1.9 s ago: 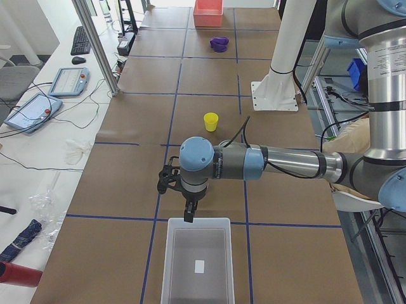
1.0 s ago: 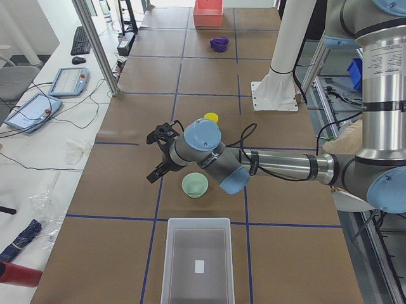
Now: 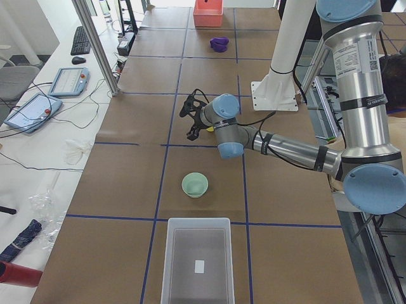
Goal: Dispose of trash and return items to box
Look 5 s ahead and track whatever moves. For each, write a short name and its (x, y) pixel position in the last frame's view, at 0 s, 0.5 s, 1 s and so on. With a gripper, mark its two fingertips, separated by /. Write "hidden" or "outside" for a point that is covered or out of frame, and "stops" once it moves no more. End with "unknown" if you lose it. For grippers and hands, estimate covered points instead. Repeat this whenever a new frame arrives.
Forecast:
yellow cup: (211, 122) (211, 122) (211, 122) (211, 122) (211, 122) (201, 119) (195, 130) (197, 175) (199, 216) (200, 225) (202, 232)
robot's left gripper: (189, 135)/(197, 118) (202, 137)/(204, 121) (202, 129)/(201, 117) (208, 125)/(208, 115) (213, 129)/(212, 121) (205, 124)/(205, 123) (190, 128)/(190, 128) (186, 165)/(187, 165) (190, 218)/(191, 218) (191, 235)/(192, 234) (198, 232)/(199, 232)

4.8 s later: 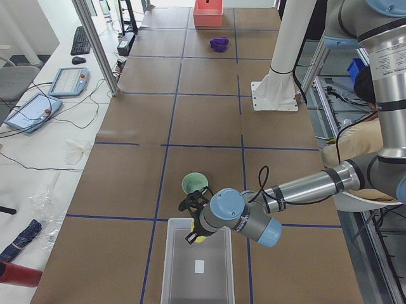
yellow cup: (200, 231) (204, 233) (208, 236) stops
purple cloth: (219, 44) (219, 44) (219, 44) (219, 44) (219, 44) (219, 44) (219, 44) (219, 44) (219, 44) (216, 39) (211, 29)
robot's left gripper: (194, 235)/(194, 235) (203, 235)/(204, 235) (206, 238)/(208, 236) (200, 237)/(208, 230) (185, 218)/(198, 204) (175, 198)/(190, 183) (169, 191)/(185, 177) stops
robot's right gripper: (208, 5)/(205, 0) (208, 5)/(205, 0) (208, 5)/(205, 0) (207, 5)/(204, 0) (206, 7)/(203, 2) (208, 19)/(207, 14) (212, 37)/(210, 31) (214, 44)/(212, 38) (217, 49)/(215, 42) (216, 47)/(215, 45) (208, 30)/(208, 29)

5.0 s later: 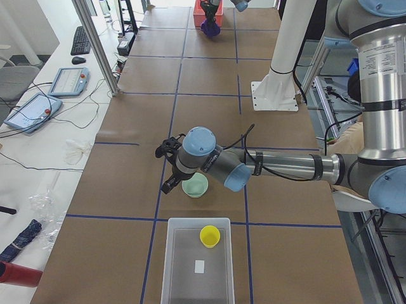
purple cloth: (211, 28) (209, 20) (208, 12) (206, 13) stops
light green bowl: (195, 185) (195, 185) (195, 185) (195, 185) (195, 185) (195, 185) (195, 185) (197, 184) (202, 183) (198, 197) (187, 221)
robot's left gripper: (168, 190)/(184, 175) (167, 189)/(183, 175) (166, 188)/(183, 173) (168, 183)/(181, 167) (180, 190)/(189, 174) (189, 199)/(194, 184) (192, 199)/(194, 191) (198, 188)/(198, 188) (201, 186)/(202, 185) (186, 209)/(187, 209) (174, 237)/(175, 236)
robot's right gripper: (208, 28)/(208, 27) outside outside (202, 4)/outside (202, 10)/(201, 5) stops

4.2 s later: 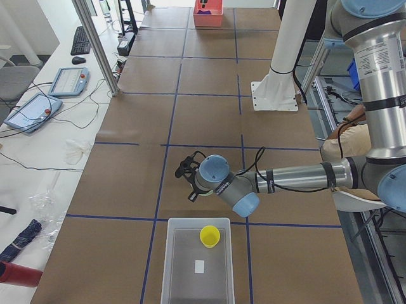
light green bowl: (204, 183) (193, 207) (182, 232) (182, 238) (184, 240) stops
robot's left gripper: (196, 192)/(196, 192) (179, 224)/(180, 223) (171, 243)/(171, 243) (176, 244)/(176, 244) (178, 242)/(179, 241) (168, 241)/(181, 224) (172, 217)/(185, 197) (194, 218)/(200, 196) (190, 220)/(197, 197) (191, 224)/(198, 201) (191, 225)/(198, 201)
robot's right gripper: (204, 10)/(202, 5) (204, 10)/(202, 5) (204, 10)/(202, 5) (203, 10)/(202, 5) (203, 10)/(202, 5) (203, 10)/(201, 5) (204, 12)/(203, 7) (209, 13)/(209, 8) stops

